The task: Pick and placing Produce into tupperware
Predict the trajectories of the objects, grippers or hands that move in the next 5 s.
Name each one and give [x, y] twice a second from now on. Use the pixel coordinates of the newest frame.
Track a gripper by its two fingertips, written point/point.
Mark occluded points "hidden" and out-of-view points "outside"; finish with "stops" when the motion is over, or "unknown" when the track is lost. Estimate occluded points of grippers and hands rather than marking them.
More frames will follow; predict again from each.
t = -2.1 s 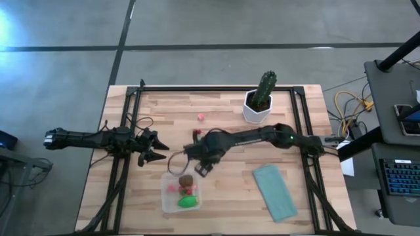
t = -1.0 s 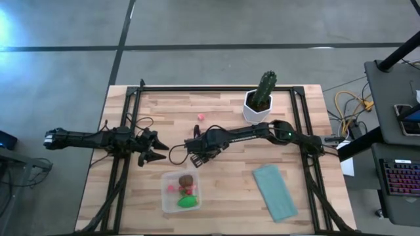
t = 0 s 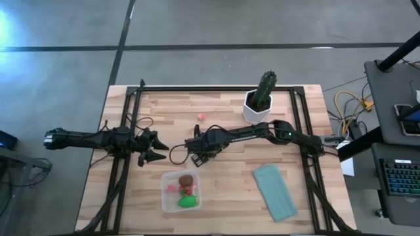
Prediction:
robot's right gripper: [205, 157]/[211, 153] [208, 160]/[214, 152] [211, 166]/[208, 157] [206, 163]/[203, 156] [206, 161]/[203, 154] [208, 159]/[204, 152] [210, 155]/[207, 148] stops

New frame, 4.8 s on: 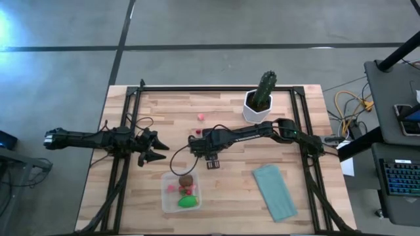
robot's right gripper: [209, 154]/[208, 148] [208, 164]/[208, 159] [187, 190]/[187, 184] [188, 199]/[189, 193] [185, 196]/[187, 187] [211, 151]/[214, 142] [210, 145]/[210, 133] [210, 147]/[211, 135] stops

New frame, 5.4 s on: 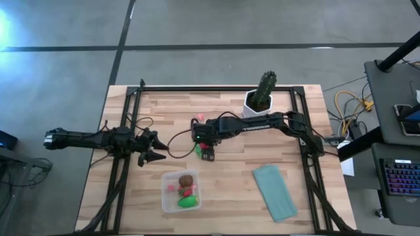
round red toy fruit: [204, 144] [194, 162] [183, 181] [175, 197] [173, 201] stops
green toy pea pod: [199, 147] [199, 147] [199, 147] [199, 147] hidden [199, 147] [199, 147] [200, 146] [201, 146] [201, 147] [197, 157]
robot's right gripper: [204, 150]/[206, 140] [189, 182]/[190, 171] [178, 201]/[178, 191] [174, 203]/[174, 191] [179, 178]/[182, 163] [196, 148]/[206, 139] [195, 149]/[205, 142] [194, 147]/[203, 143] [198, 148]/[206, 144] [199, 148]/[204, 145] [195, 159]/[200, 156]

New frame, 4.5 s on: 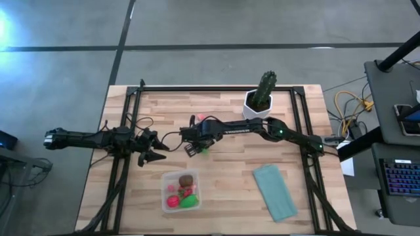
green toy pea pod: [201, 147] [197, 157] [183, 177] [178, 186] [176, 191] stops
pink toy raspberry: [171, 188] [171, 188] [171, 188] [171, 188] [175, 183] stops
robot's right gripper: [199, 148]/[204, 145] [195, 159]/[200, 156] [179, 182]/[183, 177] [177, 191]/[181, 188] [172, 187]/[178, 182] [199, 143]/[207, 137] [197, 137]/[203, 130] [198, 134]/[200, 127] [199, 135]/[200, 130] stops

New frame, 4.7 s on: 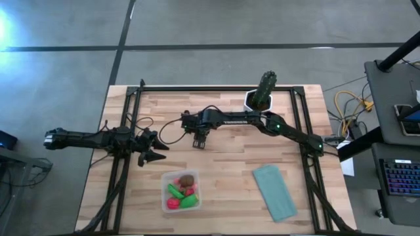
robot's right gripper: [199, 136]/[200, 131] [198, 135]/[199, 132] [192, 168]/[193, 164] [186, 187]/[188, 182] [187, 150]/[192, 141] [199, 120]/[206, 115] [199, 119]/[206, 114] [197, 117]/[204, 114] [198, 118]/[205, 115] [199, 118]/[204, 116] [199, 120]/[203, 118]

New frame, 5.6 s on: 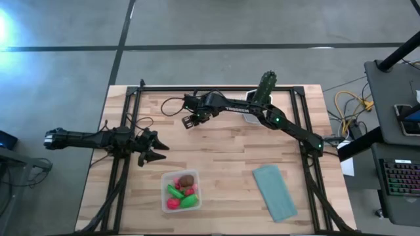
robot's right gripper: [196, 122]/[199, 121] [186, 155]/[188, 152] [189, 185]/[191, 182] [185, 185]/[189, 176] [197, 152]/[201, 138] [214, 156]/[223, 144] [221, 157]/[226, 146] [250, 145]/[250, 136] [265, 151]/[262, 140] [274, 151]/[272, 139] [272, 157]/[272, 148]

